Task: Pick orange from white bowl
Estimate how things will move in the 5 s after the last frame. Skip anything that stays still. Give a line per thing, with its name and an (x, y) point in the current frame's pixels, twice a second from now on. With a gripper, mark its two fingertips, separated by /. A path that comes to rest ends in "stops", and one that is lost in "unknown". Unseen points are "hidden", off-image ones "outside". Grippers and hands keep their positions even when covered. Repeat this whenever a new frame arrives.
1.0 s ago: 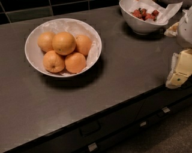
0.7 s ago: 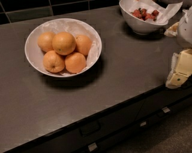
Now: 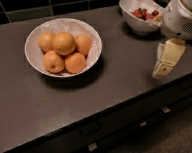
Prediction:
robot gripper: (156, 77)/(150, 25) (140, 71)/(130, 25) (133, 70)/(123, 25) (121, 65)/(109, 22) (106, 59)/(91, 19) (101, 58)/(85, 19) (95, 57)/(78, 19) (89, 56)/(72, 22) (81, 54)/(67, 27) (77, 53)/(63, 27) (74, 53)/(59, 27)

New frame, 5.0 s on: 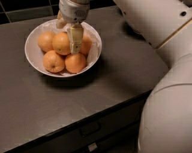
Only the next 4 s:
orange: (64, 43) (64, 43) (64, 43) (64, 43) (64, 43) (64, 43) (63, 42) (63, 41) (65, 39)
robot gripper: (74, 53)/(59, 27) (73, 54)/(58, 29) (72, 54)/(57, 30) (71, 55)/(57, 32) (71, 56)/(56, 33) (69, 55)/(58, 35) (67, 54)/(57, 34) (67, 53)/(56, 32) (71, 52)/(58, 29)

